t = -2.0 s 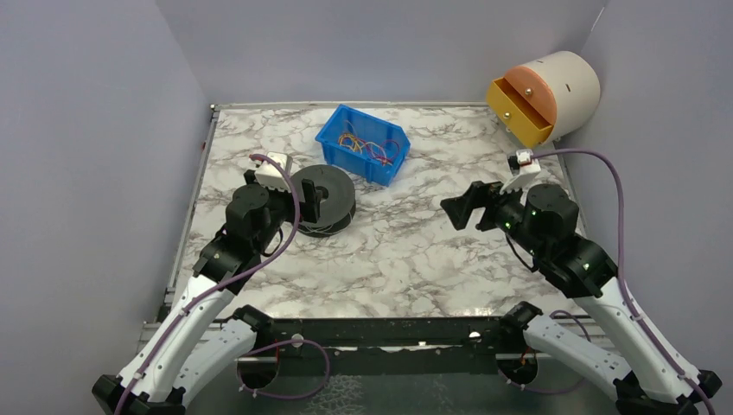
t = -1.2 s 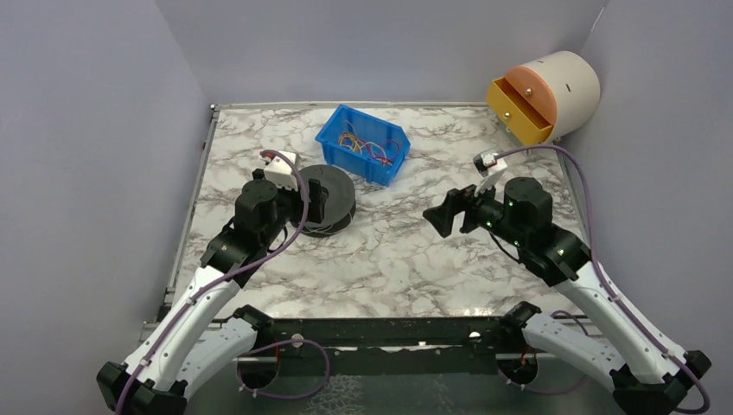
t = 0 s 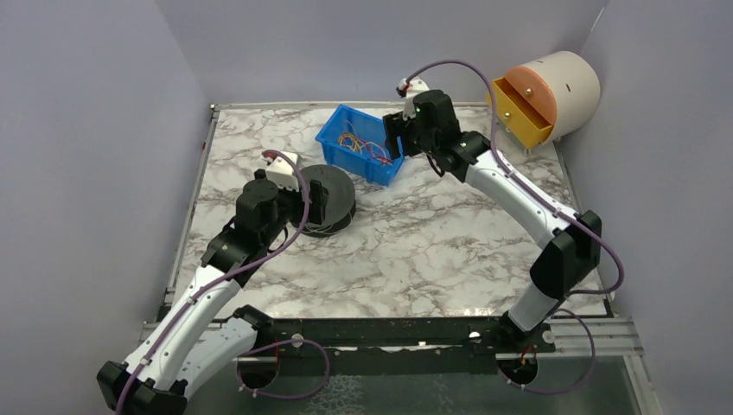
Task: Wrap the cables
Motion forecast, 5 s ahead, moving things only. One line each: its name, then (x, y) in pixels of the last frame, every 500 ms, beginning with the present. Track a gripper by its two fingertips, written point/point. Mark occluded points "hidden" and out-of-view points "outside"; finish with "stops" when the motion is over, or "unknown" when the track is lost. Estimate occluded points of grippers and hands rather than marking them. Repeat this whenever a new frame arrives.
blue plastic bin: (362, 143) (362, 143) (362, 143) (362, 143) (361, 139) (364, 136) (382, 145) (411, 148) (427, 147) stops
red cable: (370, 150) (370, 150) (370, 150) (370, 150) (367, 146) (366, 143) (383, 151) (410, 155) (426, 155) stops
yellow cable: (362, 146) (362, 146) (362, 146) (362, 146) (360, 142) (361, 138) (379, 148) (407, 152) (424, 152) stops
robot's right gripper: (388, 144)/(411, 134) (379, 128)/(400, 117) (386, 129)/(406, 120) (380, 133)/(398, 125) (379, 134)/(392, 128) (388, 136)/(391, 134) (408, 149)/(411, 148) (438, 158)/(441, 158) (448, 160)/(452, 161) (444, 150)/(460, 154) (443, 129)/(461, 133)

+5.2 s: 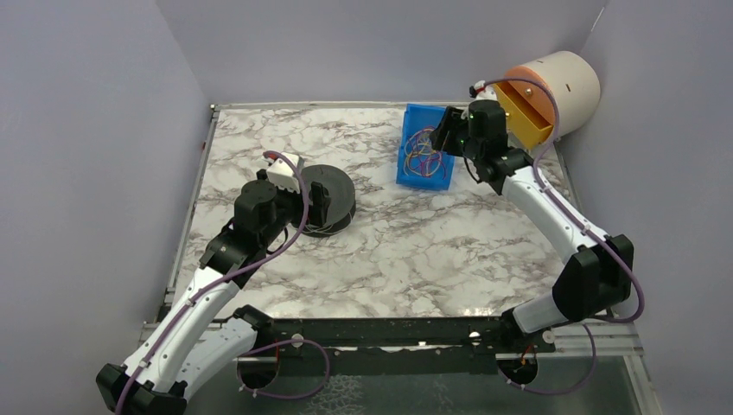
red cable: (426, 155) (426, 155) (426, 155) (426, 155) (426, 155) (426, 155) (429, 147) (435, 131) (445, 114) (457, 96) (459, 112)
robot's right gripper: (432, 136)/(449, 139) (419, 138)/(436, 144) (418, 124)/(430, 131) (418, 122)/(427, 128) (418, 127)/(425, 133) (422, 130)/(423, 131) (426, 121)/(426, 121) (441, 85)/(441, 85) (451, 59)/(451, 59) (466, 26)/(466, 26) (474, 30)/(474, 30)

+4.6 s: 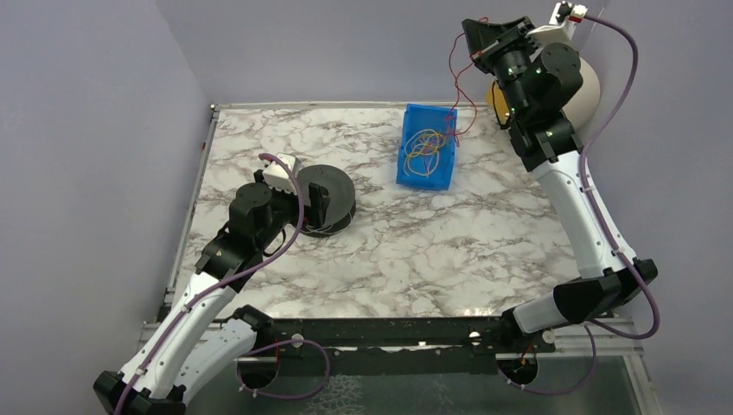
red cable: (459, 96) (459, 116) (462, 140) (467, 166) (472, 177) (474, 183) (472, 196) (471, 214) (467, 229) (461, 236) (460, 240)
robot's left gripper: (296, 188)/(329, 198) (309, 188)/(340, 200) (361, 197)/(381, 215) (411, 223)/(426, 241) (439, 227)/(453, 236) (453, 226)/(453, 226) (441, 225)/(441, 225) (442, 254)/(442, 254) (441, 246)/(441, 246) (427, 230)/(427, 230) (404, 231)/(404, 231)
robot's right gripper: (468, 24)/(468, 24) (474, 35)/(474, 35) (470, 81)/(470, 81) (489, 93)/(489, 93) (490, 101)/(490, 101) (499, 108)/(499, 108) (492, 129)/(492, 129) (496, 142)/(499, 145) (490, 144)/(509, 162) (460, 164)/(478, 164) (433, 216)/(441, 206)

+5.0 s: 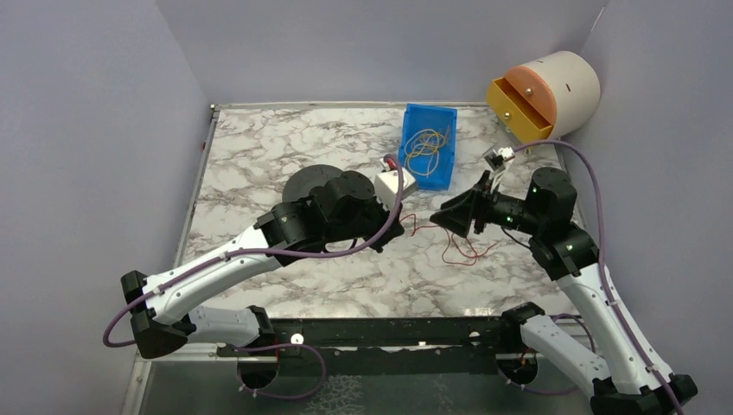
robot's left gripper: (403, 230)/(403, 230) (400, 232)/(400, 232) (399, 238)/(399, 238) (400, 241)/(400, 241) (399, 241)/(399, 241) (394, 247)/(394, 247) (388, 244)/(395, 252) (360, 219)/(382, 238) (336, 202)/(367, 220) (325, 203)/(352, 219) (327, 205)/(349, 223)
robot's right gripper: (432, 217)/(441, 207) (420, 240)/(424, 230) (397, 250)/(404, 237) (399, 238)/(407, 226) (411, 224)/(412, 223) (416, 218)/(416, 218) (417, 216)/(417, 216) (426, 206)/(426, 206) (441, 208)/(441, 208) (448, 215)/(448, 215) (454, 220)/(454, 220)

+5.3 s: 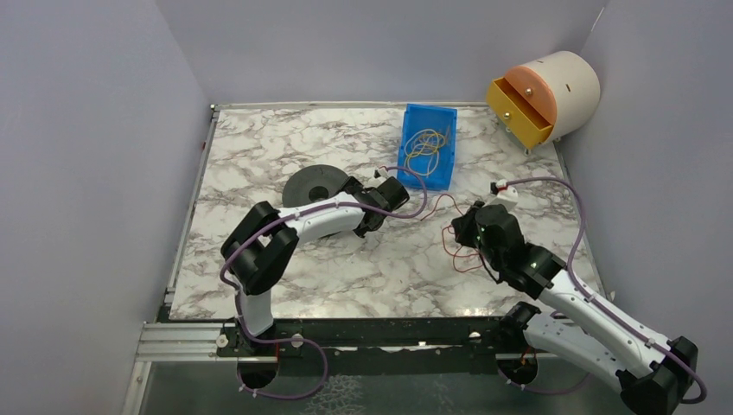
red cable: (457, 235) (458, 235) (460, 235) (460, 234) (458, 231) (456, 228) (453, 229) (448, 229) (443, 229) stops
dark gray spool: (320, 201) (319, 199) (316, 196) (333, 195) (348, 211) (357, 230) (362, 234) (371, 234) stops
robot's left gripper: (328, 204)/(346, 219) (330, 204)/(339, 211) (328, 194)/(331, 197) (331, 186)/(331, 186) (341, 197)/(341, 197) (347, 220)/(347, 220) (351, 221)/(351, 221) (360, 223)/(360, 223) (361, 219)/(367, 221) (353, 212)/(365, 216) (348, 206)/(370, 214)
robot's right gripper: (455, 221)/(455, 221) (456, 223)/(456, 223) (458, 222)/(458, 222) (459, 219)/(459, 219) (457, 212)/(457, 212) (450, 208)/(450, 208) (440, 209)/(440, 209) (428, 210)/(428, 210) (419, 209)/(419, 209) (416, 210)/(416, 210) (413, 213)/(413, 213)

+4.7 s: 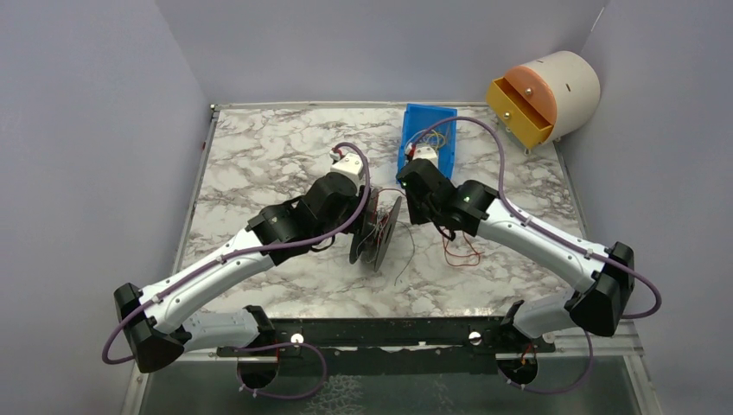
red cable: (440, 229) (439, 229) (439, 229) (439, 229) (439, 229) (438, 229) (435, 229) (429, 227) (424, 220) (420, 215) (419, 214)
dark gray spool: (376, 232) (376, 232) (376, 232) (376, 232) (375, 233) (372, 235) (369, 237) (367, 236) (362, 221) (355, 211) (353, 211)
robot's left gripper: (349, 208)/(367, 214) (348, 208)/(370, 216) (357, 211)/(379, 220) (359, 211)/(373, 216) (361, 215)/(368, 218) (364, 219)/(364, 219) (359, 224)/(359, 224) (355, 227)/(355, 227) (349, 209)/(349, 209) (339, 199)/(339, 199) (338, 200)/(338, 200)
robot's right gripper: (414, 210)/(414, 210) (414, 216)/(414, 216) (413, 218)/(413, 218) (412, 217)/(412, 217) (410, 217)/(410, 217) (412, 214)/(412, 214) (413, 209)/(419, 208) (418, 210)/(433, 209) (406, 226)/(429, 222) (411, 233)/(435, 228) (404, 238)/(423, 232)

